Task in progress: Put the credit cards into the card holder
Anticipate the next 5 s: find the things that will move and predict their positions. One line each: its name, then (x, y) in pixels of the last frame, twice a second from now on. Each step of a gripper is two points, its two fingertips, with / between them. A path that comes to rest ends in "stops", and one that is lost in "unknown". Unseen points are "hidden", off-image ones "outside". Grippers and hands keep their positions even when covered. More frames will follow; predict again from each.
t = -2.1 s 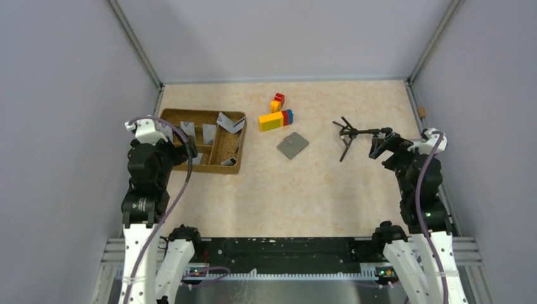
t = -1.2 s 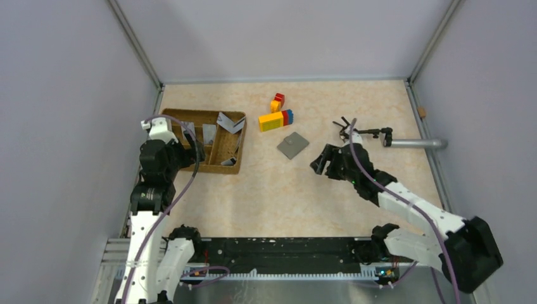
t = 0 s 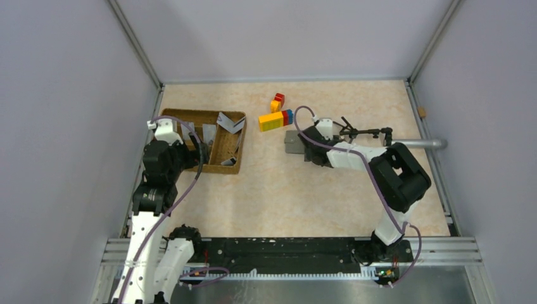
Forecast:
grey card holder: (296, 142) (296, 142) (296, 142) (294, 144) (290, 148) (284, 146) (271, 158) (268, 169) (270, 178) (281, 178) (289, 195)
robot's left gripper: (182, 150)/(206, 145) (182, 149)/(207, 145) (184, 150)/(208, 145) (185, 150)/(209, 146) (193, 149)/(217, 148) (227, 146)/(241, 149) (260, 155)/(264, 163) (262, 156)/(262, 156) (270, 171)/(270, 172) (259, 161)/(269, 173) (271, 186)/(277, 203)
robot's right gripper: (312, 156)/(329, 156) (291, 147)/(311, 145) (290, 146)/(305, 146) (298, 147)/(304, 148) (299, 151)/(299, 151) (297, 151)/(297, 151) (286, 164)/(286, 164) (281, 171)/(282, 169) (276, 178)/(278, 170) (284, 173)/(284, 173) (290, 192)/(290, 192)

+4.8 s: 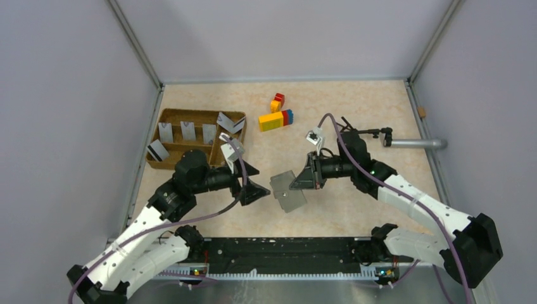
grey card holder: (288, 191) (291, 204) (293, 205) (295, 210) (295, 211) (294, 204) (291, 194) (289, 187) stops
robot's left gripper: (260, 172)/(270, 190) (280, 201)/(283, 216) (284, 209)/(286, 221) (288, 217)/(288, 221) (289, 223)/(289, 223) (278, 209)/(285, 234) (260, 181)/(279, 186) (268, 186)/(280, 186) (271, 191)/(276, 191) (270, 195)/(278, 195) (276, 197)/(276, 197)
robot's right gripper: (290, 186)/(290, 186) (290, 198)/(290, 198) (290, 201)/(290, 201) (290, 204)/(290, 203) (291, 203)/(291, 203) (293, 197)/(294, 197) (292, 187)/(293, 186) stops

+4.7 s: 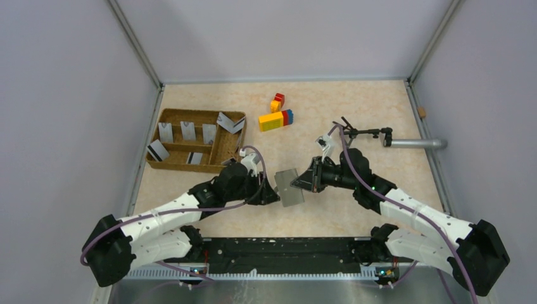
grey card holder: (289, 187) (286, 192) (283, 198) (280, 201) (278, 202) (277, 202) (277, 202) (279, 201) stops
robot's left gripper: (272, 197)/(279, 198) (278, 202)/(278, 202) (277, 210)/(277, 210) (263, 213)/(263, 213) (254, 219)/(254, 219) (252, 220)/(252, 220) (255, 215)/(255, 215) (260, 211)/(260, 211) (263, 208)/(263, 208) (256, 207)/(262, 207) (251, 200)/(262, 199)
robot's right gripper: (291, 183)/(292, 183) (292, 187)/(302, 186) (293, 200)/(305, 198) (289, 207)/(294, 206) (291, 201)/(297, 200) (289, 204)/(292, 203) (283, 202)/(285, 202) (278, 205)/(281, 204) (268, 205)/(273, 204) (268, 203)/(274, 202) (265, 200)/(272, 199)

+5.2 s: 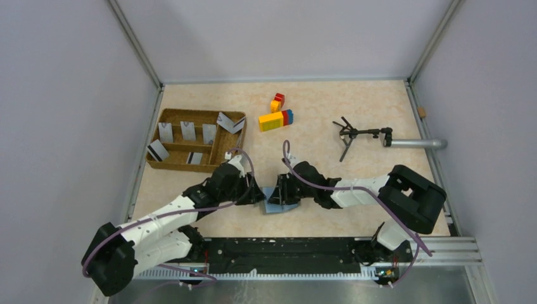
grey card holder: (280, 199) (280, 199) (282, 199) (284, 198) (285, 197) (286, 198) (285, 198) (285, 198) (288, 196) stops
robot's left gripper: (255, 198)/(265, 197) (261, 194)/(268, 194) (274, 193)/(279, 192) (274, 200)/(278, 199) (276, 199)/(279, 198) (277, 198)/(280, 198) (266, 184)/(280, 184) (232, 164)/(251, 165) (217, 157)/(231, 160) (219, 157)/(228, 160) (223, 159)/(230, 162)
robot's right gripper: (268, 201)/(273, 201) (271, 197)/(274, 196) (277, 198)/(280, 198) (284, 200)/(286, 200) (291, 205)/(293, 205) (292, 205)/(294, 205) (289, 195)/(293, 196) stops

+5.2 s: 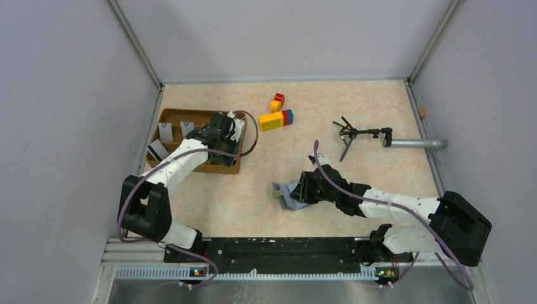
robot's left gripper: (225, 161)/(231, 164) (226, 162)/(229, 163) (229, 164)/(229, 164) (227, 158)/(227, 158) (226, 147)/(243, 150) (231, 139)/(249, 139) (234, 141)/(252, 140) (239, 142)/(252, 141) (241, 142)/(246, 142) (240, 141)/(241, 141) (237, 139)/(237, 139)

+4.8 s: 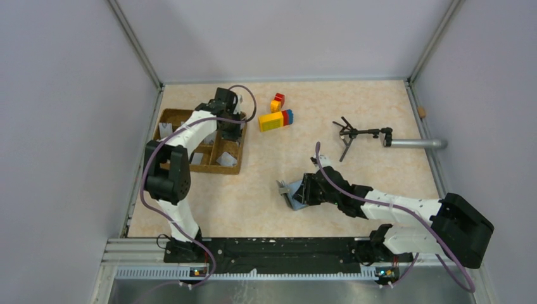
silver credit card: (237, 140) (236, 139) (230, 134) (242, 142) (259, 155) (279, 185) (290, 185) (317, 177) (315, 183) (309, 187) (303, 189)
robot's left gripper: (238, 140)/(239, 140) (235, 137)/(235, 137) (226, 129)/(226, 129) (238, 132)/(238, 132) (254, 150)/(254, 150) (277, 179)/(277, 179) (279, 177)/(286, 184) (279, 194)/(295, 191) (284, 193)/(299, 187) stops
robot's right gripper: (293, 196)/(298, 196) (294, 196)/(298, 195) (293, 195)/(298, 194) (291, 186)/(297, 185) (295, 180)/(309, 177) (287, 191)/(292, 182) (289, 185)/(289, 185) (319, 184)/(319, 184) (316, 186)/(316, 186) (313, 188)/(313, 188) (305, 190)/(305, 190)

